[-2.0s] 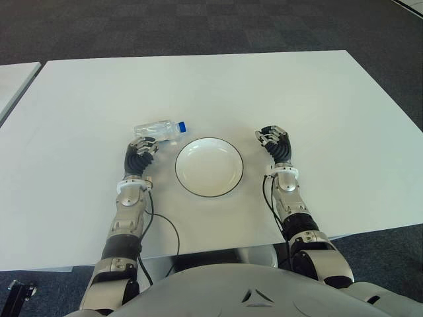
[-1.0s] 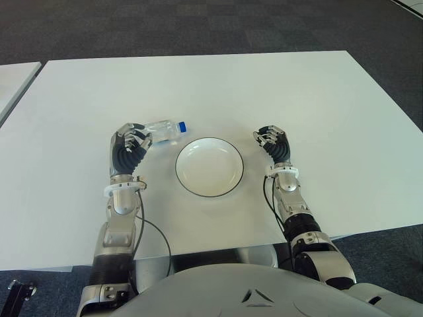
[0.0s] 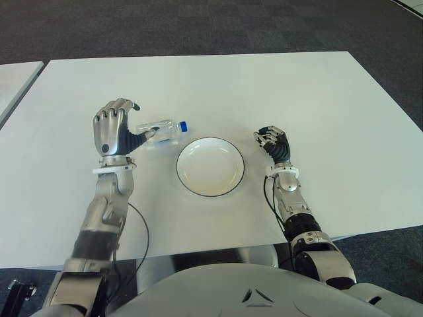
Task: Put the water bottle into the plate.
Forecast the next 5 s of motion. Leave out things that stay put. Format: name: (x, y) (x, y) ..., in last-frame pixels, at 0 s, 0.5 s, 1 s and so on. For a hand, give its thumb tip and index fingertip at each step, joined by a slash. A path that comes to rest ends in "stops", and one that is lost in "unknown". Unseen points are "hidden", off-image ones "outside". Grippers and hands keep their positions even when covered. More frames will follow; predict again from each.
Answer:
left robot hand: (159, 128)/(139, 109) (169, 127)/(146, 94) (172, 127)/(152, 96) (174, 138)/(158, 110) (171, 141)/(157, 114) (168, 141)/(155, 115) (166, 141)/(152, 118) (165, 142)/(150, 121) stops

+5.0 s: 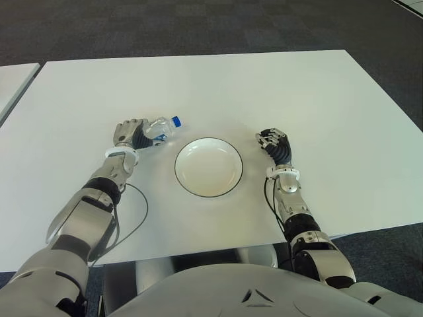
clear water bottle with blue cap: (155, 130) (161, 125) (173, 117) (185, 109) (204, 131) (211, 154) (212, 160) (212, 159) stops
left robot hand: (163, 143)/(147, 122) (171, 137)/(153, 116) (184, 131)/(166, 106) (196, 125)/(178, 96) (211, 148)/(201, 117) (215, 168)/(210, 139) (215, 173)/(211, 145) (215, 172)/(214, 142) (215, 171)/(216, 138) (213, 170)/(217, 133) (213, 170)/(217, 132)

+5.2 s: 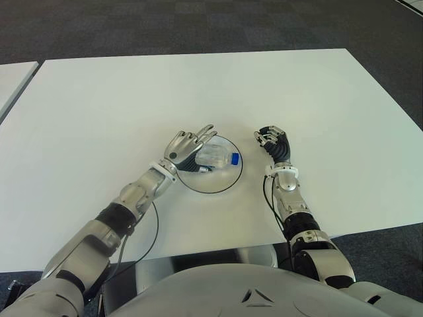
clear water bottle with blue cap: (211, 156) (208, 151) (204, 143) (200, 135) (198, 136) (202, 144) (207, 146) (213, 148) stops
left robot hand: (213, 170)/(217, 132) (212, 165)/(211, 126) (213, 158)/(203, 117) (213, 151)/(194, 108) (209, 150)/(188, 110) (209, 156)/(192, 118) (209, 161)/(199, 122) (210, 166)/(205, 127) (210, 167)/(207, 128) (209, 155)/(194, 118) (180, 136)/(160, 116)

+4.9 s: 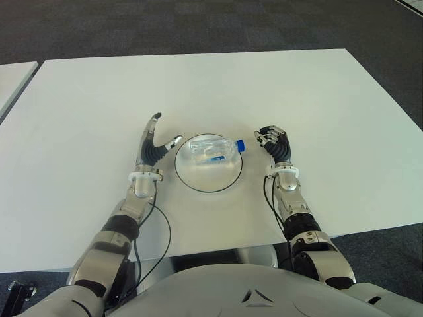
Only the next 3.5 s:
left robot hand: (182, 137)/(161, 114) (175, 137)/(154, 120) (169, 140)/(146, 124) (167, 141)/(151, 129) (168, 142)/(159, 134) (165, 145)/(161, 136) stops

